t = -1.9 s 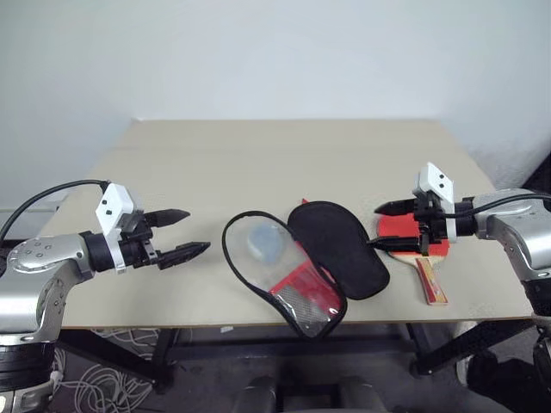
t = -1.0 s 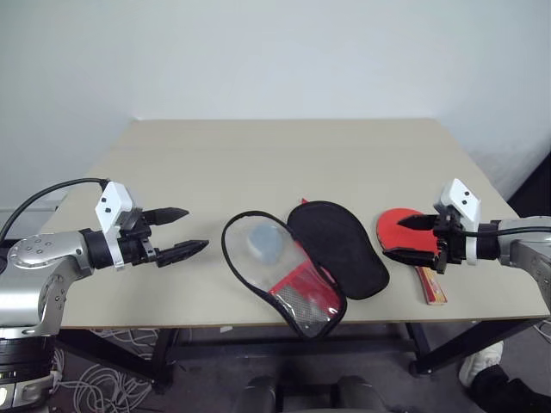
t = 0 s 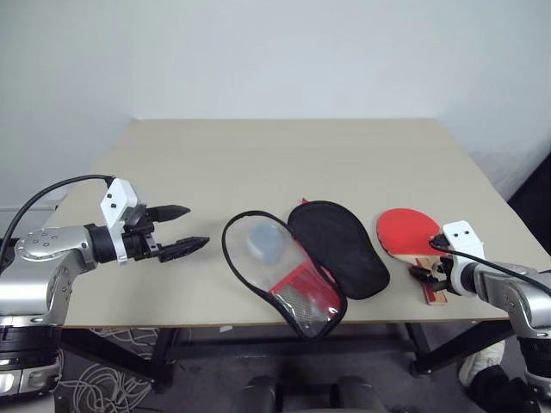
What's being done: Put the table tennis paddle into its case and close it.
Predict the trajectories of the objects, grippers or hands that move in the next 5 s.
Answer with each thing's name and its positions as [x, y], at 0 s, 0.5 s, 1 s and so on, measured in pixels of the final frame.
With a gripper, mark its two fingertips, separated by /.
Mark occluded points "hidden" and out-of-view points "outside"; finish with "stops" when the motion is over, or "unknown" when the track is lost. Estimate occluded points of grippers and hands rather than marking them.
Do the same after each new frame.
red table tennis paddle: [413, 248] [384, 235] [354, 223] [333, 225] [329, 237] [331, 237] [331, 237] [334, 237] stops
red and black paddle case: [307, 262] [307, 262] [307, 262] [307, 262] [309, 261] [311, 261] [313, 259] [328, 251] [343, 244] [346, 248] [346, 250]
left gripper: [191, 209]/[210, 238] [190, 208]/[209, 238] [190, 208]/[209, 237] [189, 207]/[208, 236] [189, 207]/[208, 236] [189, 208]/[209, 237] [201, 211]/[219, 236] [258, 202]/[269, 218] [315, 194]/[319, 199] [334, 240]/[338, 251] [333, 272]/[346, 290]
right gripper: [432, 257]/[409, 269] [405, 248]/[385, 259] [378, 239]/[361, 248] [358, 241]/[344, 249] [354, 250]/[339, 259] [357, 241]/[337, 252] [381, 199]/[355, 216] [403, 168]/[375, 188] [424, 137]/[394, 160] [436, 126]/[402, 146] [422, 133]/[390, 152]

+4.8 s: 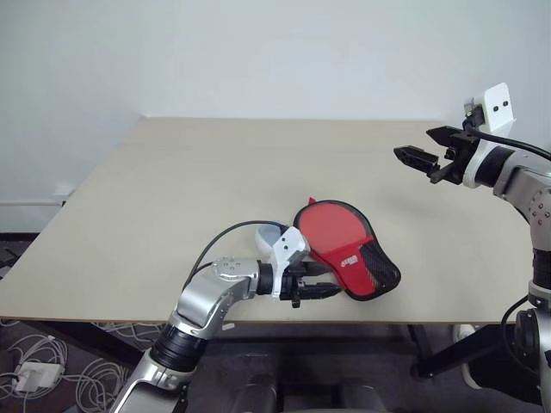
red table tennis paddle: [338, 238] [337, 238] [337, 238] [337, 238] [338, 237] [336, 240] [333, 253] [329, 274] [326, 291] stops
red and black paddle case: [346, 250] [346, 250] [345, 250] [346, 248] [346, 247] [343, 252] [338, 266] [332, 289] [329, 307] [326, 308] [324, 308]
blue and white plush zipper charm: [274, 240] [274, 240] [274, 240] [274, 240] [274, 240] [270, 240] [269, 241] [269, 245] [269, 248] [267, 247] [263, 247]
left gripper: [331, 268]/[342, 289] [336, 276]/[351, 292] [339, 281]/[360, 293] [345, 275]/[359, 284] [351, 269]/[359, 275] [336, 274]/[342, 279] [324, 288]/[329, 294] [311, 310]/[315, 318] [303, 327]/[307, 336] [282, 311]/[296, 333] [294, 290]/[306, 307]
right gripper: [425, 132]/[393, 151] [417, 135]/[385, 153] [410, 139]/[377, 155] [406, 139]/[374, 155] [403, 139]/[371, 155] [399, 139]/[368, 154] [392, 141]/[360, 157] [378, 148]/[349, 166] [365, 156]/[337, 173] [363, 158]/[335, 175] [351, 159]/[327, 178]

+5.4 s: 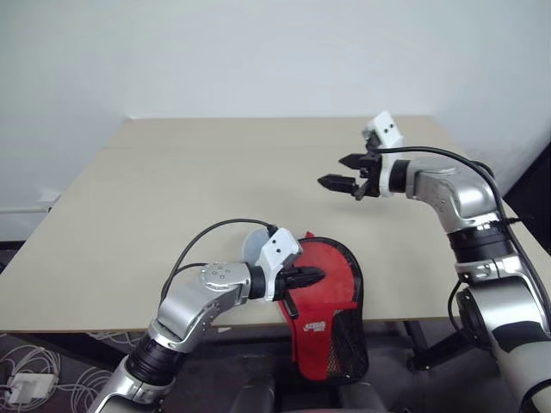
blue and white plush zipper charm: [260, 248] [263, 249] [260, 250] [262, 250] [264, 255] [269, 255] [268, 246] [265, 226] [276, 207] [297, 194] [318, 197]
left gripper: [320, 270]/[325, 275] [325, 293]/[331, 298] [327, 300]/[332, 305] [328, 298]/[333, 302] [328, 295]/[333, 299] [328, 291]/[333, 295] [327, 288]/[332, 292] [327, 285]/[332, 289] [326, 281]/[331, 285] [325, 274]/[330, 278] [326, 268]/[331, 272]
right gripper: [337, 161]/[317, 181] [268, 204]/[258, 229] [253, 223]/[245, 247] [261, 215]/[245, 239] [263, 230]/[253, 256] [268, 234]/[263, 259] [271, 231]/[265, 243] [269, 216]/[264, 223] [279, 200]/[274, 207] [298, 191]/[291, 199] [316, 193]/[309, 201]

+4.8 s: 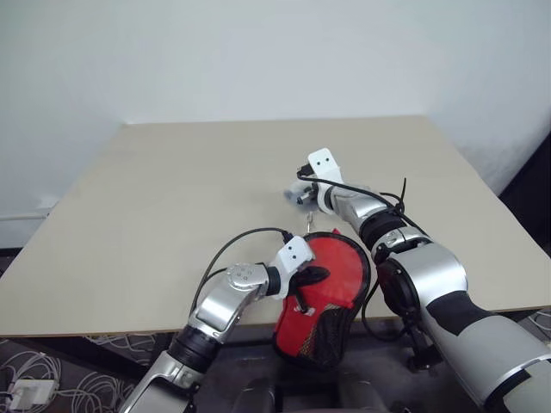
red table tennis paddle: [327, 285] [329, 285] [341, 285] [348, 285] stops
red and black paddle case: [323, 299] [324, 299] [335, 297] [341, 296] stops
blue and white plush zipper charm: [303, 194] [339, 200] [372, 206] [389, 204] [397, 209] [405, 230] [413, 251] [422, 250] [427, 259] [425, 272] [423, 274]
left gripper: [325, 269]/[331, 274] [326, 265]/[331, 269] [328, 267]/[333, 271] [329, 268]/[334, 272] [331, 267]/[336, 272] [333, 267]/[338, 271] [334, 267]/[339, 271] stops
right gripper: [304, 193]/[297, 200] [335, 194]/[327, 201] [368, 199]/[360, 206] [386, 199]/[378, 206] [396, 206]/[385, 214] [413, 226]/[395, 239] [430, 245]/[405, 264] [433, 195]/[411, 217] [436, 221]/[420, 245] [422, 249]/[413, 276] [422, 261]/[414, 278]

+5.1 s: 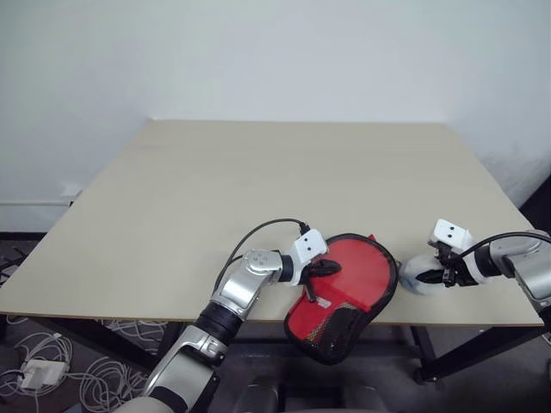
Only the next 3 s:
blue and white plush zipper charm: [423, 274] [424, 294] [409, 329] [395, 371] [380, 400] [374, 406] [380, 394]
left gripper: [337, 264]/[342, 268] [336, 264]/[341, 268] [337, 261]/[342, 265] [339, 262]/[344, 267] [340, 262]/[345, 267] [342, 258]/[347, 263] [317, 245]/[322, 249]
right gripper: [423, 262]/[415, 277] [426, 279]/[419, 299] [409, 310]/[403, 337] [393, 350]/[391, 381] [378, 380]/[381, 408] [373, 386]/[376, 411] [361, 275]/[363, 316]

